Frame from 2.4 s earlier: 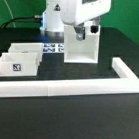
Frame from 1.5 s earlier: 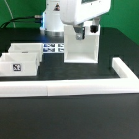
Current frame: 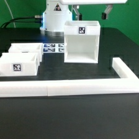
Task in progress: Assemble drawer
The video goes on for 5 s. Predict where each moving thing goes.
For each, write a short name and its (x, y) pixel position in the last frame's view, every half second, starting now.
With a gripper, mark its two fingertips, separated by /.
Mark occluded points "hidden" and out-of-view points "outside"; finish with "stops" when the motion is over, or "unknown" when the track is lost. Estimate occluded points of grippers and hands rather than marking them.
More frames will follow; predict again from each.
white drawer housing: (82, 42) (82, 42) (82, 42) (82, 42) (82, 42) (82, 42) (82, 47) (82, 52) (82, 53) (81, 57) (80, 57)
gripper: (82, 20)/(103, 19) (83, 22)/(104, 20) (86, 25)/(106, 24) (91, 28)/(106, 28) (97, 28)/(99, 28) (98, 28)/(99, 28) (98, 31)/(99, 31) (98, 36)/(100, 36) (98, 36)/(100, 36) (99, 40)/(101, 40) (100, 39)/(102, 39)

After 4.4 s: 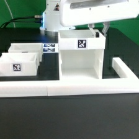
white drawer housing: (82, 57) (80, 57) (81, 55) (85, 53) (91, 53) (97, 52) (103, 55) (105, 57) (108, 60) stops
gripper: (99, 39)/(101, 39) (100, 39)/(101, 39) (102, 40)/(103, 40) (103, 40)/(104, 40) (107, 39)/(108, 39) (109, 40)/(109, 40) (112, 43)/(113, 43) (115, 46)/(116, 46) (118, 49)/(119, 50) (117, 48)/(121, 50) (114, 46)/(125, 51)

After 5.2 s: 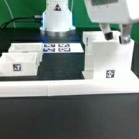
gripper: (109, 38)/(122, 40) (101, 32)/(117, 32) (87, 32)/(112, 28) (75, 32)/(101, 28) (51, 34)/(74, 31) (51, 35)/(74, 32) (38, 43)/(60, 42) (31, 51)/(52, 50) (30, 52)/(52, 51) (29, 57)/(51, 56) (26, 62)/(47, 61)

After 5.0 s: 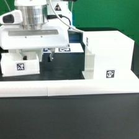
white drawer with knob: (20, 64) (21, 64) (21, 64) (21, 64) (22, 64) (23, 63) (25, 62) (29, 60) (33, 57) (39, 59) (46, 64)
gripper: (26, 62)/(47, 61) (27, 64)/(48, 63) (28, 65)/(48, 63) (28, 65)/(49, 62) (29, 65)/(49, 62) (39, 64)/(40, 63) (39, 63)/(40, 63) (48, 56)/(50, 56) (49, 56)/(50, 56) (52, 59)/(53, 58) (51, 61)/(52, 60)

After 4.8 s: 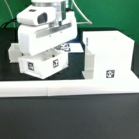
white drawer with knob: (43, 63) (49, 64) (55, 66) (61, 67) (62, 67) (63, 69) (66, 70) (73, 70) (74, 70) stops
gripper: (52, 61)/(53, 60) (50, 61)/(51, 61) (53, 63)/(53, 63) (53, 64)/(53, 63) (54, 65)/(54, 65) (58, 67)/(58, 67) (58, 69)/(58, 68) (66, 68)/(66, 68) (66, 68)/(66, 68) (67, 68)/(67, 68) (68, 68)/(68, 68)

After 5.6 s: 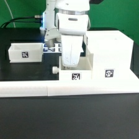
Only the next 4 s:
white drawer with knob: (75, 71) (78, 71) (78, 70) (79, 70) (79, 70) (79, 70) (79, 70) (79, 70) (78, 71)
gripper: (68, 68)/(68, 68) (71, 68)/(71, 67) (71, 68)/(71, 68) (70, 68)/(70, 68) (71, 68)/(71, 68) (70, 69)/(70, 68) (70, 69)/(70, 69) (71, 69)/(71, 69) (70, 70)/(70, 68)

